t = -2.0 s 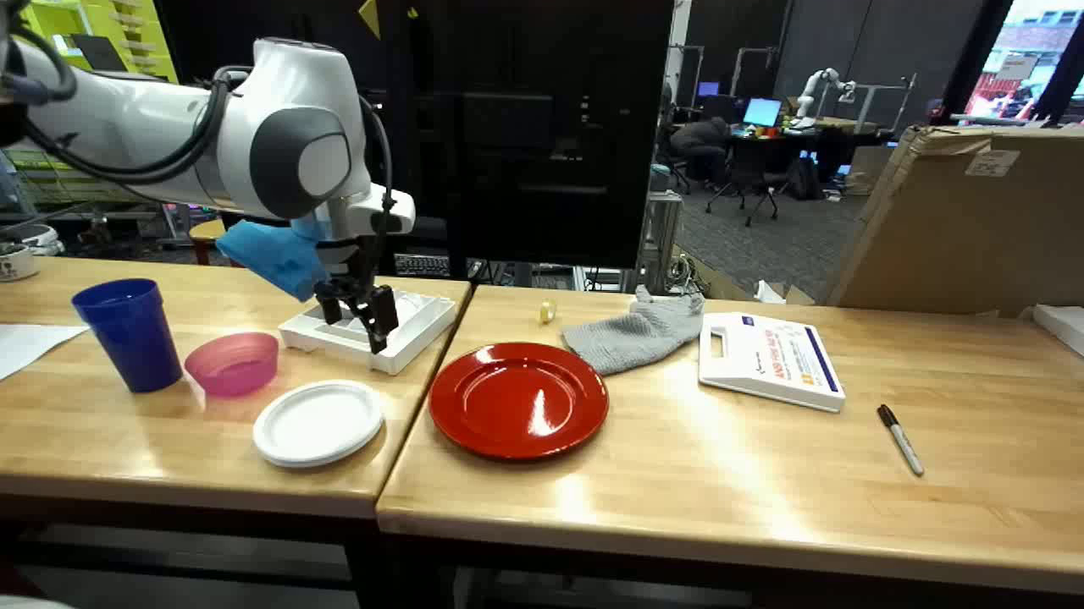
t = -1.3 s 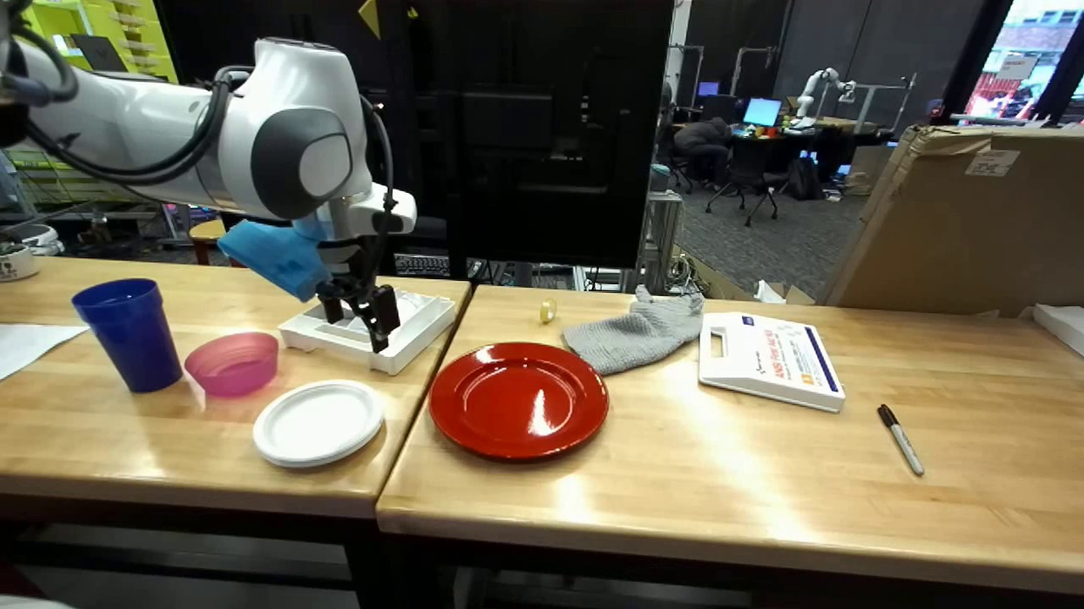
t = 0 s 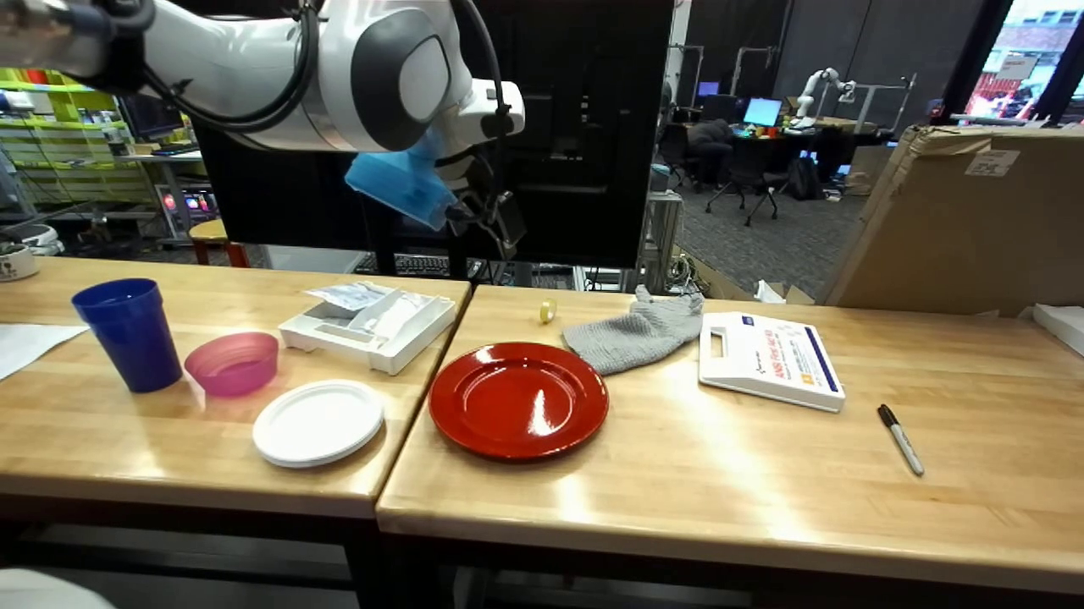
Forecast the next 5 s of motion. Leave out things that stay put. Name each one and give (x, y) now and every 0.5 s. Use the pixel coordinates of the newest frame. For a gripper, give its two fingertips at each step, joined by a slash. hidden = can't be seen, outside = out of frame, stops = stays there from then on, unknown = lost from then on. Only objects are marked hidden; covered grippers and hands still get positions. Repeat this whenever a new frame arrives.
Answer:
gripper: (508, 256)/(464, 234) (496, 259)/(452, 237) (520, 237)/(476, 214) (550, 204)/(505, 183) (579, 212)/(536, 194) (608, 233)/(566, 214) (623, 245)/(582, 226) (623, 266)/(584, 248) (634, 277)/(596, 258) (639, 292)/(601, 273) (640, 296)/(602, 276)

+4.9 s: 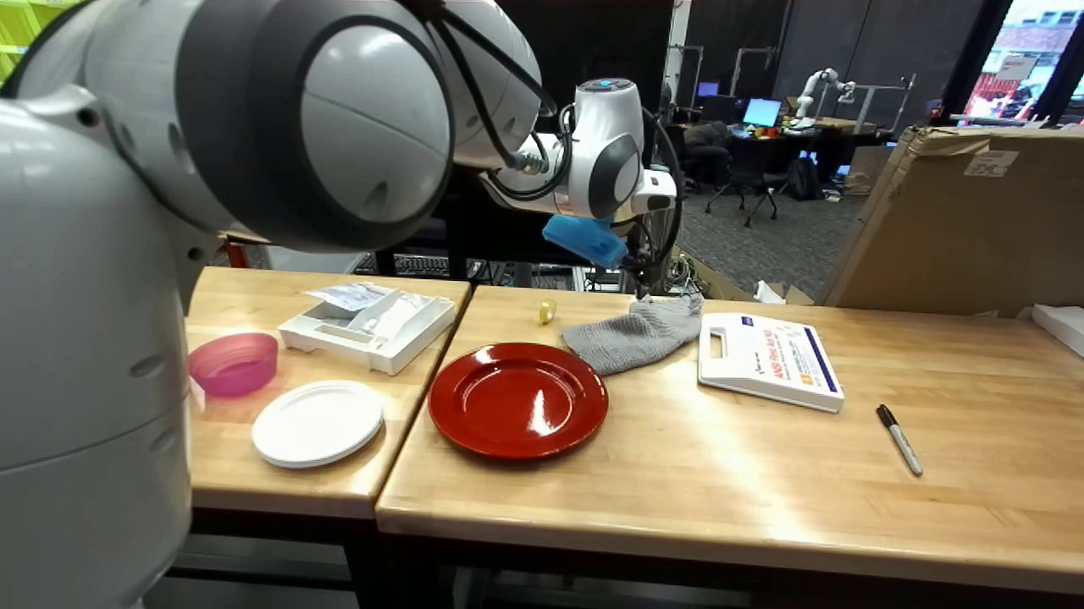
grey knitted cloth: (633, 335) (633, 335) (633, 335) (633, 335) (633, 335) (633, 336) (632, 336) (630, 333) (625, 325) (617, 308) (613, 288)
gripper: (640, 295)/(602, 276) (635, 298)/(599, 279) (637, 316)/(603, 296) (646, 320)/(613, 300) (650, 324)/(616, 304) (648, 331)/(616, 312) (637, 333)/(624, 325) (633, 326)/(631, 325) (632, 309)/(630, 308) (634, 279)/(632, 278) (632, 253)/(629, 252)

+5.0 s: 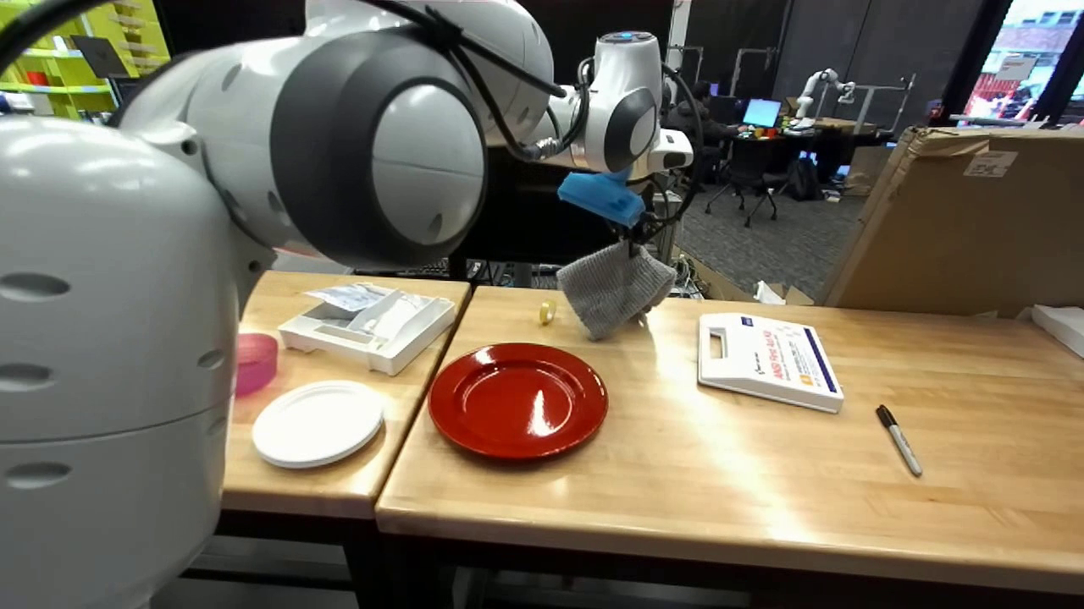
grey knitted cloth: (613, 288) (612, 275) (610, 267) (603, 277) (592, 299) (580, 320) (575, 331) (571, 322) (551, 316) (526, 335) (512, 362)
gripper: (632, 253)/(629, 252) (630, 240)/(627, 238) (630, 228)/(628, 227) (623, 236)/(620, 235) (616, 262)/(613, 261) (595, 286)/(592, 285) (594, 292)/(592, 290) (589, 286)/(586, 284) (571, 269)/(568, 268) (536, 293)/(532, 292) (523, 325)/(519, 324)

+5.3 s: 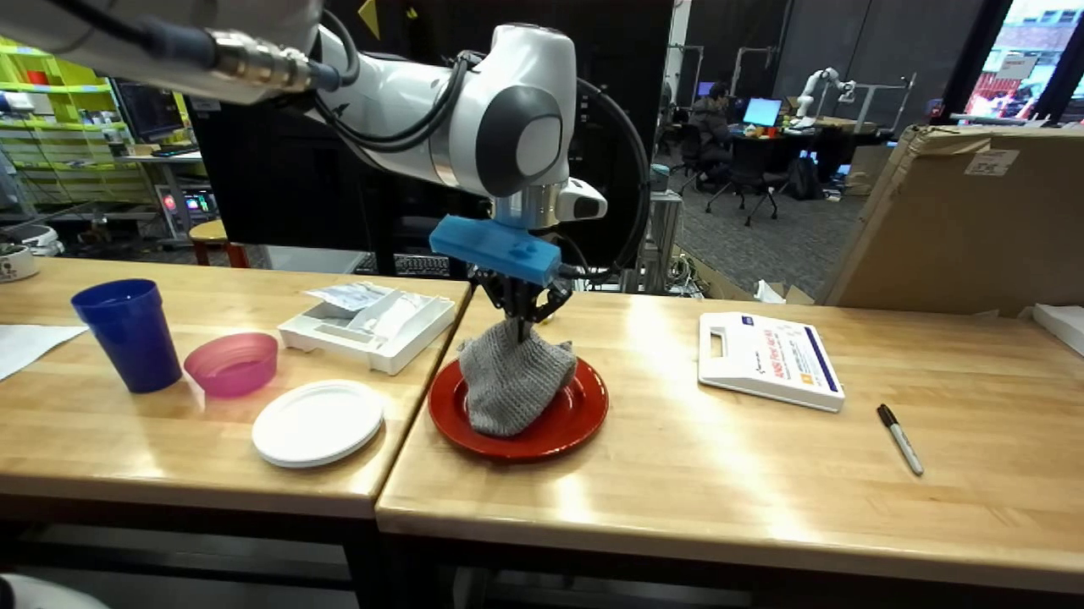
grey knitted cloth: (515, 376) (517, 382) (518, 382) (517, 385) (514, 389) (513, 389) (523, 392) (535, 396) (541, 399) (526, 397) (500, 393)
red plate: (518, 399) (518, 399) (518, 399) (518, 399) (518, 399) (518, 399) (528, 404) (540, 409) (546, 412) (532, 410) (506, 407)
gripper: (521, 339)/(518, 338) (525, 351)/(522, 350) (534, 351)/(530, 349) (532, 352)/(529, 351) (518, 373)/(515, 372) (519, 374)/(515, 372) (518, 388)/(515, 387) (533, 393)/(530, 392) (546, 398)/(543, 396) (528, 397)/(525, 396) (500, 393)/(497, 392)

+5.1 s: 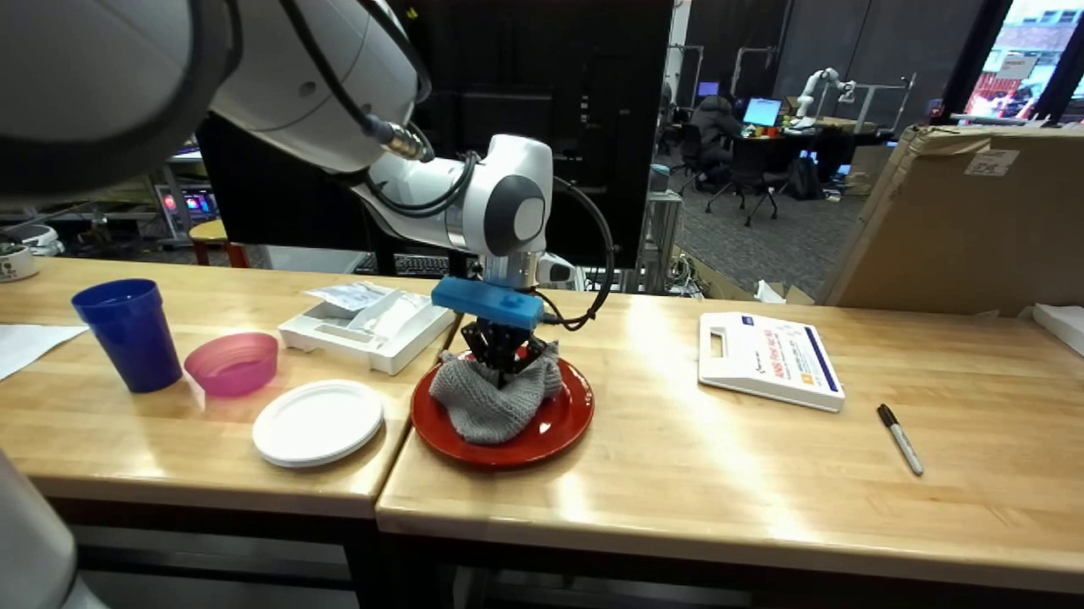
grey knitted cloth: (496, 392) (502, 385) (511, 378) (514, 383) (505, 399) (503, 407) (503, 399) (502, 394) (502, 391) (511, 391) (525, 392)
gripper: (499, 392)/(496, 391) (503, 384)/(500, 382) (518, 378)/(515, 376) (518, 379)/(515, 377) (507, 392)/(504, 391) (506, 401)/(504, 399) (507, 398)/(504, 396) (505, 387)/(502, 386) (505, 371)/(501, 370) (516, 349)/(513, 348) (557, 365)/(554, 363)

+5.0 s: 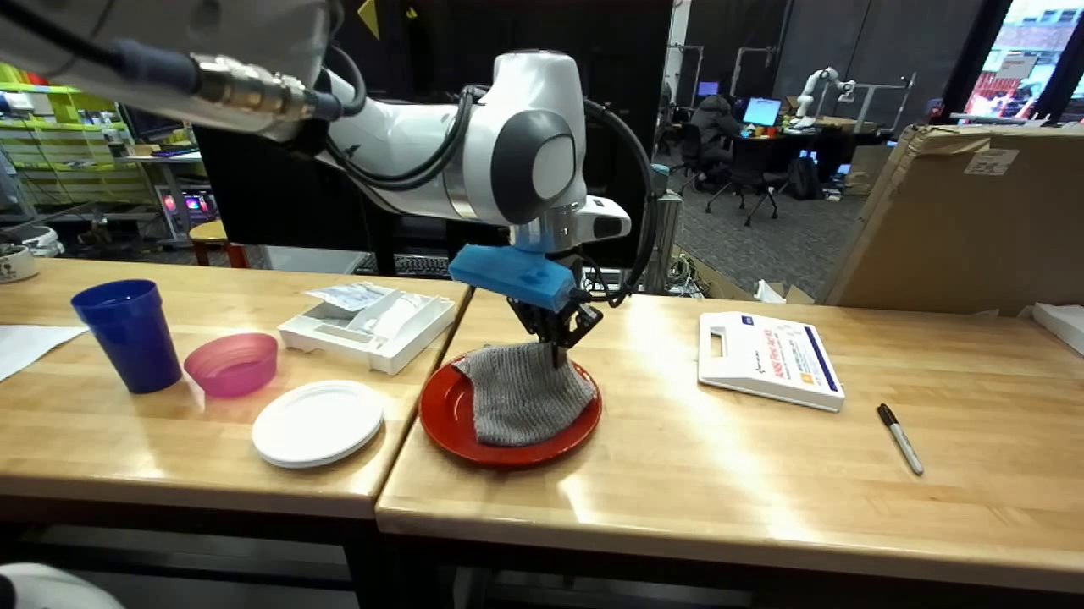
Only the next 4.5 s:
grey knitted cloth: (525, 392) (523, 399) (518, 396) (513, 394) (508, 392) (494, 389) (482, 387) (485, 379) (491, 370) (499, 372)
red plate: (510, 406) (510, 406) (506, 401) (502, 397) (500, 396) (500, 396) (500, 395) (502, 388) (505, 380) (514, 381)
gripper: (557, 365)/(554, 363) (549, 408)/(545, 407) (537, 427)/(534, 425) (528, 418)/(525, 417) (514, 395)/(511, 394) (482, 397)/(479, 396) (452, 419)/(448, 418) (459, 408)/(456, 408) (460, 397)/(457, 396) (474, 402)/(470, 401)

